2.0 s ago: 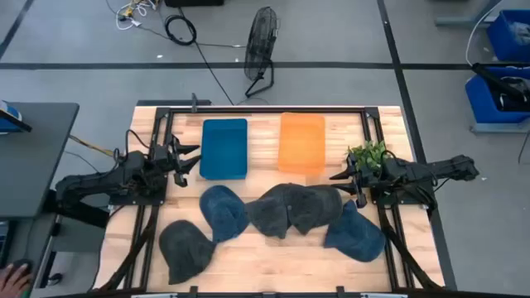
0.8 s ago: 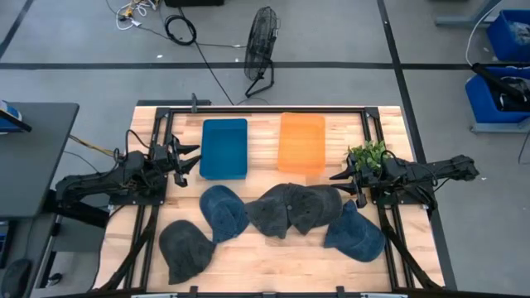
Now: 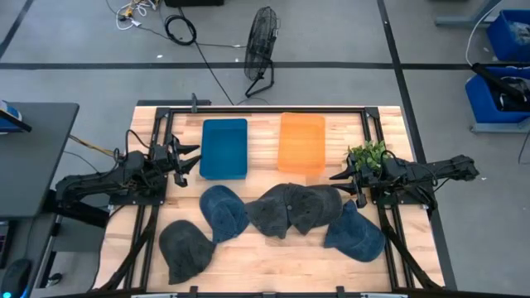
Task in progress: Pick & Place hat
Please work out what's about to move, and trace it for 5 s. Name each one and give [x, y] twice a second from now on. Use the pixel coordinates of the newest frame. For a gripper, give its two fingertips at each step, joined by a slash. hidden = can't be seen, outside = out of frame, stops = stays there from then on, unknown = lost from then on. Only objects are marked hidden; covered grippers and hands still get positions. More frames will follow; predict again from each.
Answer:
robot's left gripper: [200, 147]/[202, 156] [200, 147]/[202, 156] [198, 144]/[200, 153] [195, 142]/[196, 151] [205, 143]/[206, 152] [213, 147]/[215, 156] stops
robot's right gripper: [331, 186]/[330, 179] [331, 186]/[330, 179] [331, 186]/[330, 179] [331, 184]/[330, 177] [337, 176]/[336, 170] [337, 153]/[338, 148] [340, 158]/[339, 150] [315, 173]/[315, 165] [303, 200]/[308, 195] [314, 194]/[321, 189] [311, 201]/[318, 196]

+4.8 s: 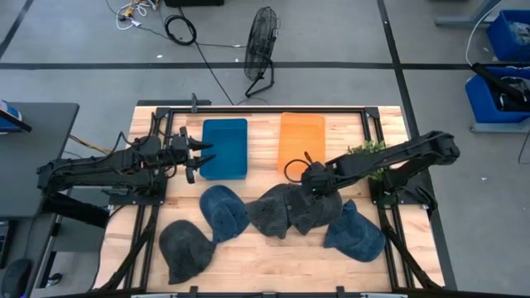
dark gray cap: [313, 208] [313, 208] [313, 208] [308, 214] [303, 179] [302, 147] [302, 139] [305, 146] [304, 149] stops
robot's right gripper: [311, 197]/[318, 193] [310, 201]/[317, 196] [311, 200]/[315, 196] [307, 204]/[307, 204] [306, 174]/[306, 174] [304, 138]/[304, 138] [302, 133]/[302, 133] [305, 141]/[305, 141] [298, 145]/[298, 145] [301, 149]/[301, 149] [298, 149]/[296, 144]

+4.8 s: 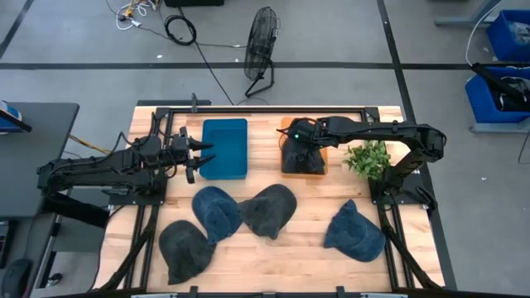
dark gray cap: [268, 210] [268, 210] [268, 210] [268, 210] [268, 210] [268, 210] [268, 211] [269, 211] [272, 209] [299, 182] [307, 153]
robot's left gripper: [214, 145]/[216, 155] [214, 145]/[216, 155] [216, 148]/[217, 158] [222, 161]/[221, 171] stops
robot's right gripper: [299, 149]/[298, 146] [296, 149]/[294, 142] [285, 170]/[285, 162] [296, 183]/[296, 177] [280, 197]/[282, 191] [274, 200]/[275, 191] [267, 205]/[269, 196] [269, 205]/[271, 197] [271, 202]/[271, 201] [297, 176]/[297, 176] [306, 142]/[306, 142]

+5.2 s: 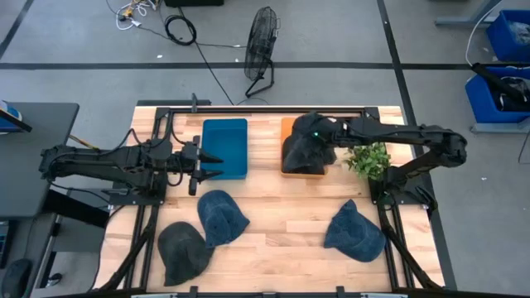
dark gray cap: [311, 142] [307, 138] [307, 139] [308, 145] [307, 147] [303, 149] [300, 153] stops
robot's left gripper: [224, 161]/[224, 171] [224, 161]/[224, 171] [224, 161]/[224, 171] [224, 161]/[224, 171] [224, 161]/[224, 171] [224, 161]/[224, 171] [224, 161]/[224, 171] [224, 159]/[224, 169] [220, 187]/[217, 195] [209, 194]/[208, 202] [203, 184]/[204, 192]
robot's right gripper: [303, 140]/[303, 139] [301, 137]/[301, 137] [301, 135]/[301, 135] [303, 147]/[303, 147] [297, 147]/[296, 147] [297, 149]/[296, 147] [294, 147]/[293, 140] [279, 159]/[278, 153] [281, 172]/[280, 166] stops

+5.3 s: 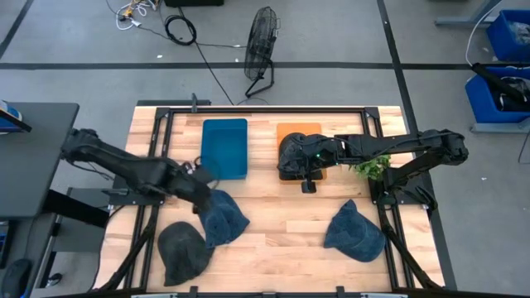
blue denim cap: [221, 219] [221, 219] [222, 219] [223, 207] [225, 184] [226, 161] [227, 143] [223, 144] [225, 144] [236, 149] [237, 151]
teal plastic tray: [224, 149] [224, 149] [224, 149] [224, 149] [224, 149] [224, 149] [223, 149] [221, 150] [226, 150] [236, 151] [236, 151]
robot's left gripper: [208, 188]/[212, 195] [215, 208]/[219, 215] [215, 212]/[216, 215] [221, 198]/[221, 198] [221, 144]/[221, 144] [222, 132]/[222, 132] [223, 138]/[223, 138] [214, 138]/[214, 138] [226, 140]/[226, 140] [236, 141]/[236, 142] [227, 140]/[228, 148]

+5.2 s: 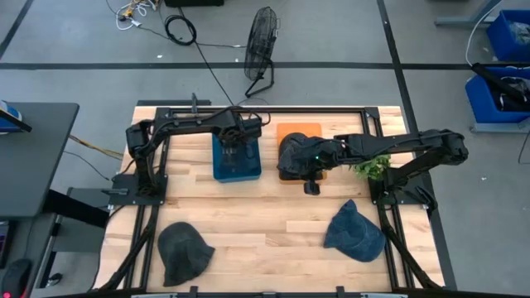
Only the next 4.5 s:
blue denim cap: [354, 233] [354, 233] [354, 233] [354, 233] [354, 233] [346, 230] [319, 222] [294, 207] [273, 191] [261, 181]
robot's left gripper: [228, 142]/[229, 149] [226, 131]/[227, 137] [214, 120]/[217, 126] [214, 121]/[216, 127] [213, 121]/[216, 128] [213, 121]/[216, 128] [215, 132]/[216, 139] [230, 145]/[230, 151] [247, 161]/[246, 168] [254, 166]/[253, 173]
robot's right gripper: [292, 177]/[291, 171] [312, 201]/[311, 195] [338, 211]/[343, 208] [349, 224]/[355, 222] [358, 227]/[364, 225] [357, 225]/[358, 224] [321, 212]/[321, 212] [288, 196]/[288, 196] [265, 169]/[265, 169] [261, 172]/[261, 171]

